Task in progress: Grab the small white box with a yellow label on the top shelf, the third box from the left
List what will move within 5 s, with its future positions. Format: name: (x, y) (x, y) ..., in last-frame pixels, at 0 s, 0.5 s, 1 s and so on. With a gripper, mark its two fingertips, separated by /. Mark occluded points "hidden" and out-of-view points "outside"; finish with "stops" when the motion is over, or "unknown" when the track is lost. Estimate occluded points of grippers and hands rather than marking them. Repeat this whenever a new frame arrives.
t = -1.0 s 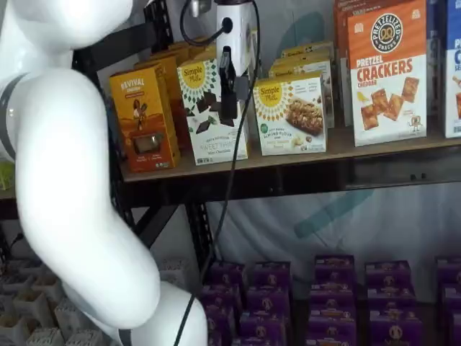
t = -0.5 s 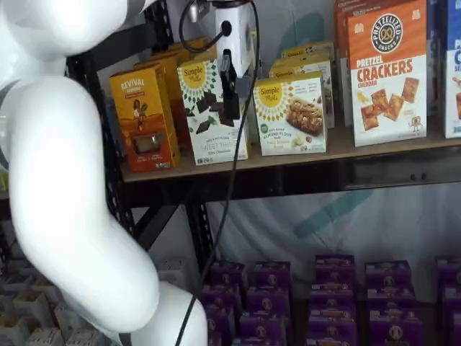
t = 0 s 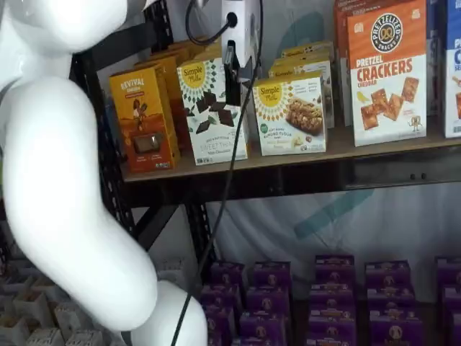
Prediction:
gripper: (233, 104)/(244, 80) (244, 92)/(254, 66) (258, 98)/(265, 72) (265, 104)/(271, 81) (267, 105)/(274, 87) (270, 106)/(276, 91) (271, 108)/(277, 94) (271, 109)/(277, 95) (270, 108)/(274, 98) stops

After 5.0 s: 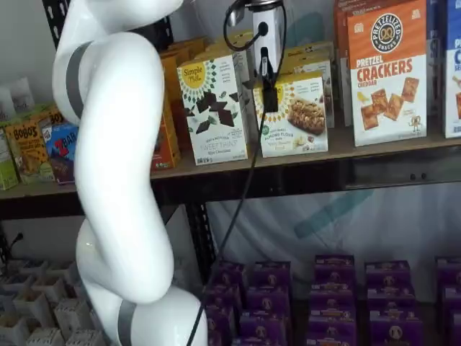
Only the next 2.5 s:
white and yellow almond flour bar box: (291, 115) (292, 115) (290, 115) (279, 121) (267, 126) (257, 135)
gripper: (271, 108)/(274, 101) (272, 107)/(274, 101) (270, 107)/(273, 102) (259, 111)/(261, 106) (246, 115)/(250, 110) (235, 124)/(239, 118)

